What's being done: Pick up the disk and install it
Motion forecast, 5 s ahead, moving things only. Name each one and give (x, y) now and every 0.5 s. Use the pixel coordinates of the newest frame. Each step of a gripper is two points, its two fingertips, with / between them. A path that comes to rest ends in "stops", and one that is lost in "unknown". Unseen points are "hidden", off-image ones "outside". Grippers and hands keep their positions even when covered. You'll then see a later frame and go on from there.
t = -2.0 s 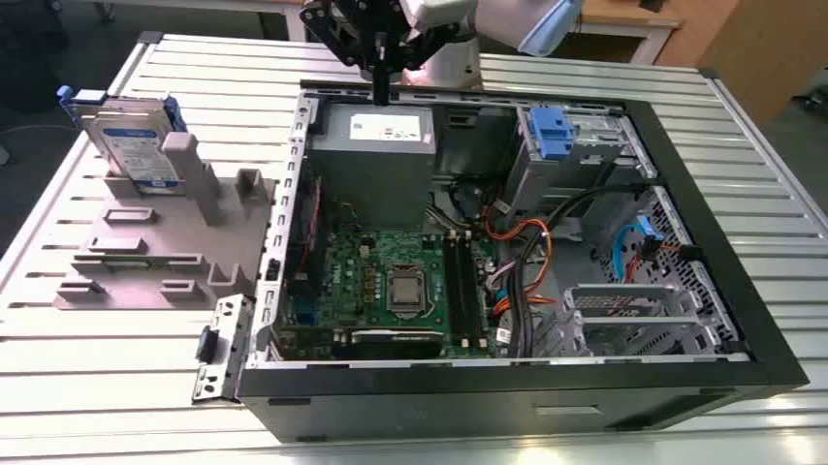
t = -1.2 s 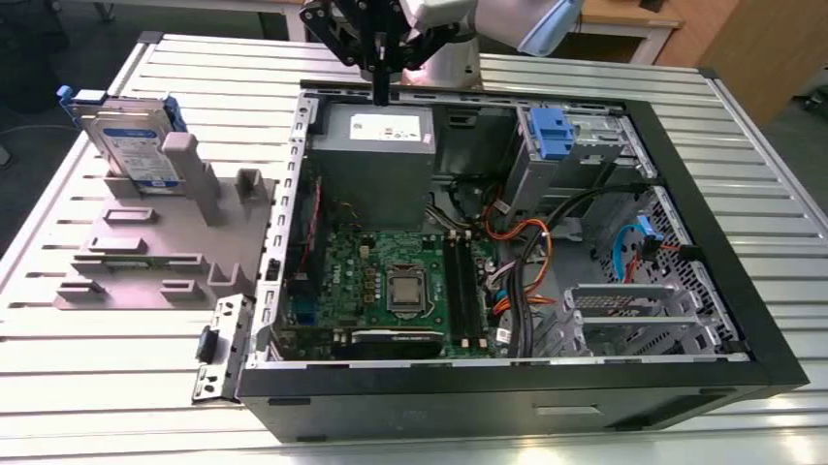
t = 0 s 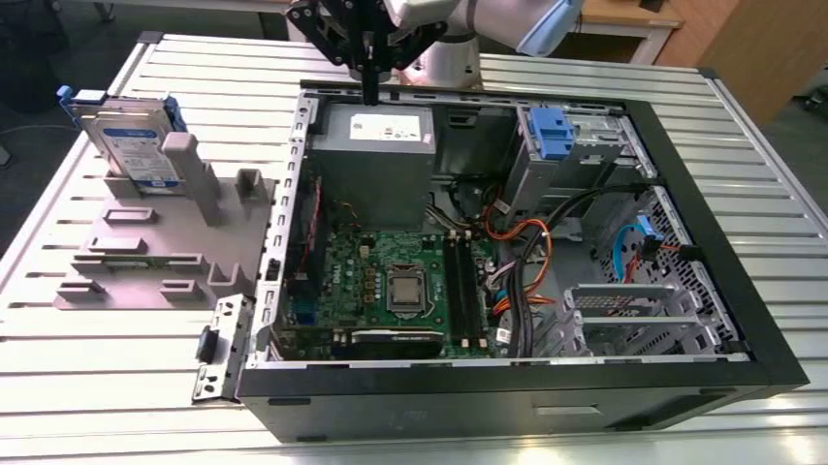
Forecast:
gripper: (372, 100)/(371, 100) (364, 100)/(363, 100) (358, 100)/(358, 100) (358, 100)/(357, 100) (357, 100)/(356, 100) (355, 100)/(354, 100) (353, 100)/(352, 100) (351, 100)/(350, 100) stops

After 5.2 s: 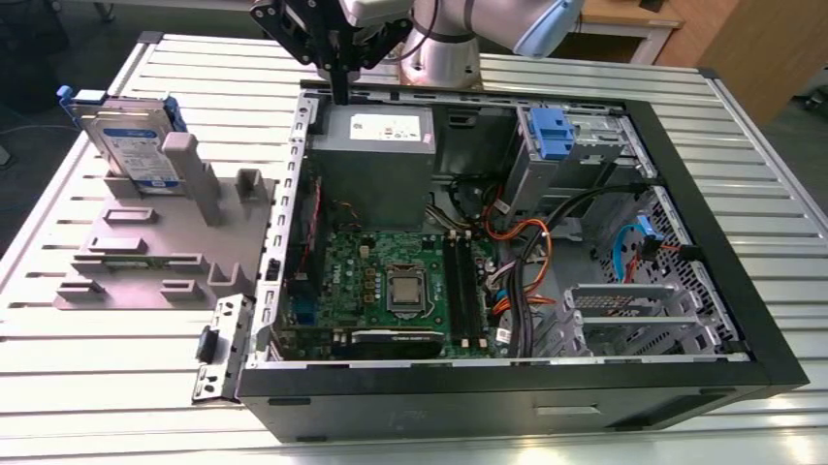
gripper: (344, 99)/(344, 99) (343, 99)/(342, 99) (340, 99)/(339, 99) (335, 99)/(335, 99) (333, 99)/(332, 99) (330, 99)/(329, 99) (328, 99)/(327, 99) (327, 99)/(326, 99) (325, 97)/(325, 97) (320, 95)/(320, 95) (310, 95)/(309, 94)

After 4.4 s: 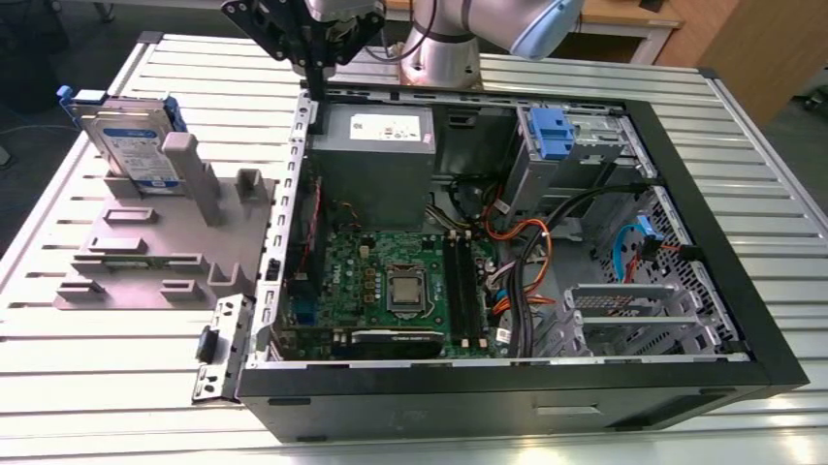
gripper: (322, 96)/(321, 96) (312, 95)/(311, 95) (304, 94)/(303, 94) (297, 93)/(296, 93) (292, 93)/(292, 93) (290, 93)/(290, 93) (289, 93)/(289, 93) (289, 93)/(288, 93) (287, 93)/(286, 93) (282, 93)/(281, 93) (269, 92)/(268, 92)

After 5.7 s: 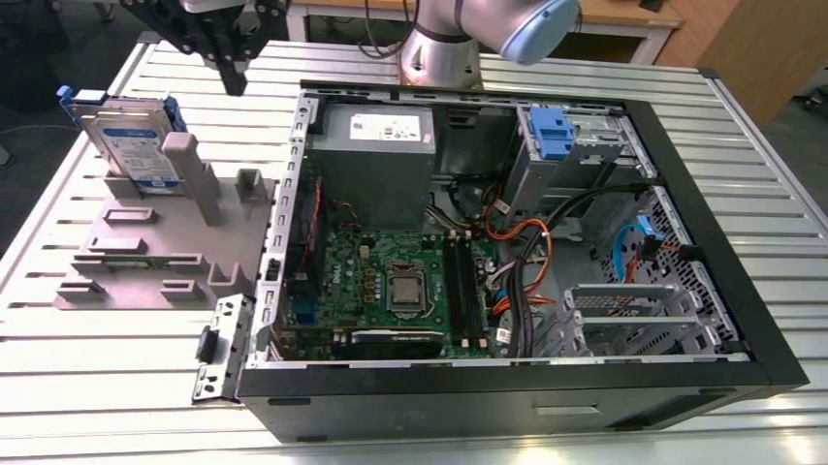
gripper: (241, 90)/(241, 90) (228, 87)/(227, 87) (215, 84)/(215, 84) (212, 84)/(211, 84) (211, 84)/(211, 84) (211, 84)/(210, 84) (210, 87)/(210, 87) (210, 87)/(209, 87) (201, 83)/(200, 82) (180, 78)/(179, 78) (157, 77)/(156, 77)

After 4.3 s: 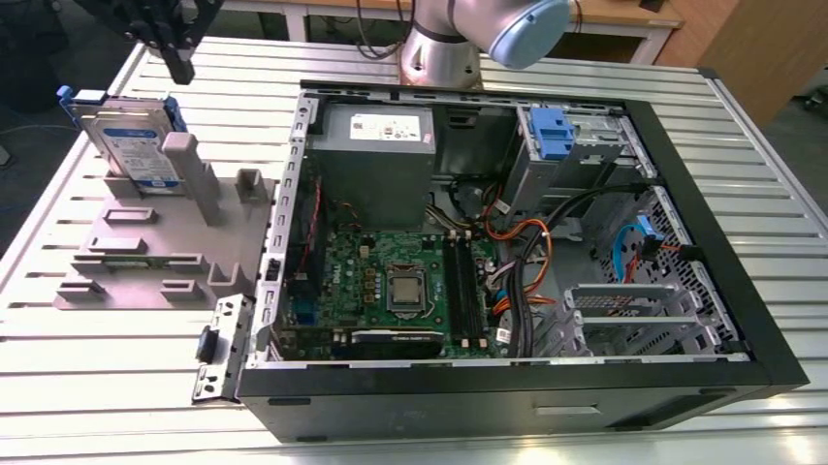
gripper: (189, 79)/(189, 79) (166, 77)/(165, 77) (144, 76)/(143, 76) (140, 78)/(140, 78) (128, 77)/(127, 77) (108, 75)/(107, 75) (92, 73)/(91, 73) (80, 71)/(79, 71) stops

